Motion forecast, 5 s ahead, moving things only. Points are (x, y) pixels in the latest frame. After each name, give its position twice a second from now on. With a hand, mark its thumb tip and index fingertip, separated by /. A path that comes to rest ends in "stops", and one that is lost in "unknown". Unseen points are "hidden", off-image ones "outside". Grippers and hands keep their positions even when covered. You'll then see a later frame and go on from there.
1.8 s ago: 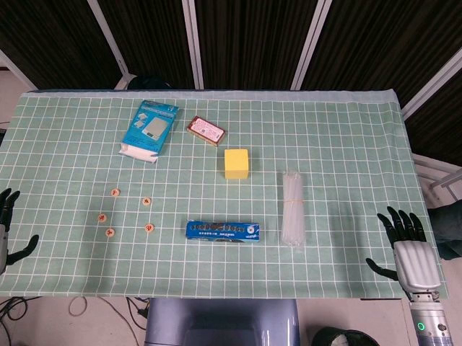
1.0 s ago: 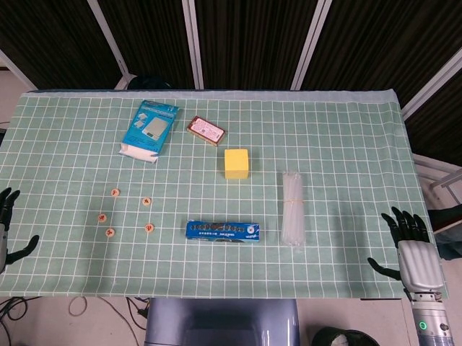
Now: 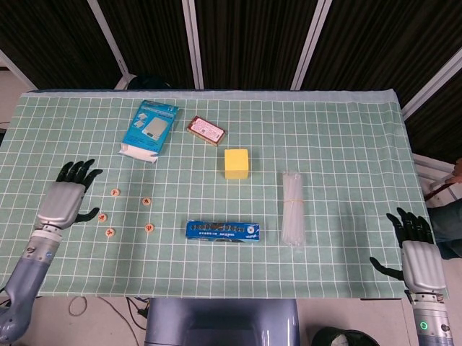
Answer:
round wooden chess piece: (147, 201) (147, 201) (147, 201) (147, 201) (147, 202) (148, 202) (120, 214) (108, 225) (106, 231) stops
left robot hand: (98, 209)/(102, 171) (123, 207)/(127, 180) (143, 206)/(149, 189) (145, 206)/(149, 194) (145, 207)/(149, 197) (147, 206)/(151, 197) (120, 219)/(124, 209) (107, 230)/(112, 219) (105, 236)/(110, 226) stops
right robot hand: (370, 257)/(387, 214) (372, 257)/(391, 214) (374, 256)/(394, 213) (375, 255)/(395, 213) (376, 255)/(396, 213) stops

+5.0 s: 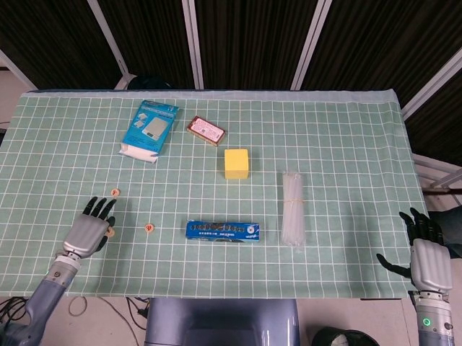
round wooden chess piece: (149, 228) (149, 228) (149, 228) (149, 228) (149, 228) (149, 228) (148, 229) (131, 228) (111, 229) (105, 230) (107, 230)
left robot hand: (107, 236)/(112, 226) (107, 237)/(112, 226) (122, 231)/(128, 217) (137, 231)/(143, 216) (147, 233)/(153, 220) (147, 234)/(154, 222) (147, 234)/(153, 222) (130, 233)/(135, 222) (109, 234)/(113, 223) (102, 235)/(106, 225) (105, 235)/(110, 224)

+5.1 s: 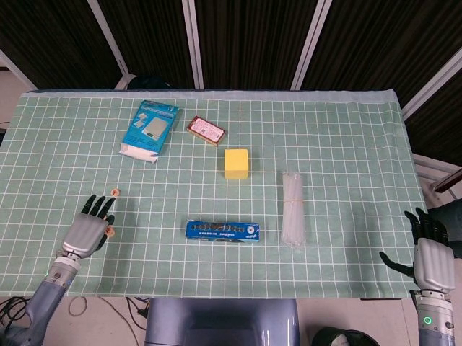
round wooden chess piece: (103, 218) hidden (103, 218) (103, 218) (102, 219) (101, 220) (97, 219) (99, 217) (105, 228) stops
left robot hand: (105, 235)/(110, 223) (102, 231)/(108, 216) (97, 221)/(103, 205) (100, 223)/(105, 208) (101, 224)/(104, 212) (101, 225)/(104, 215) (97, 224)/(101, 214) (99, 223)/(103, 212) (104, 233)/(109, 222) stops
human hand: outside outside outside (439, 146)/(444, 147) (433, 156)/(439, 155) (428, 155)/(435, 154) (427, 163)/(435, 161) stops

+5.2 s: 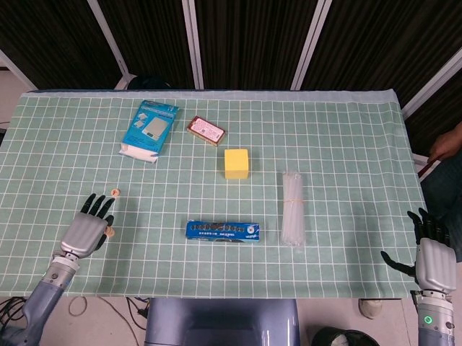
round wooden chess piece: (115, 192) (115, 192) (115, 192) (115, 192) (115, 192) (115, 192) (115, 194) (114, 196) (112, 197) (112, 197) (106, 202)
left robot hand: (105, 235)/(110, 225) (106, 235)/(111, 224) (105, 230)/(111, 213) (108, 213)/(115, 191) (114, 204)/(119, 183) (113, 201)/(117, 184) (113, 200)/(117, 188) (114, 201)/(117, 191) (112, 202)/(116, 192) (112, 202)/(115, 192) (106, 207)/(110, 197)
human hand: (429, 161)/(435, 159) (429, 158)/(435, 157) (430, 155)/(437, 155) (417, 141)/(421, 144) (440, 159)/(445, 158) (430, 155)/(436, 153) (435, 158)/(441, 156) stops

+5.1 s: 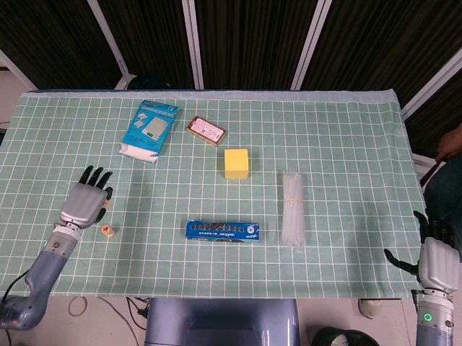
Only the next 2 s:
round wooden chess piece: (105, 203) (105, 226) (106, 228) stops
left robot hand: (104, 208)/(108, 198) (103, 231)/(109, 221) (103, 233)/(110, 223) stops

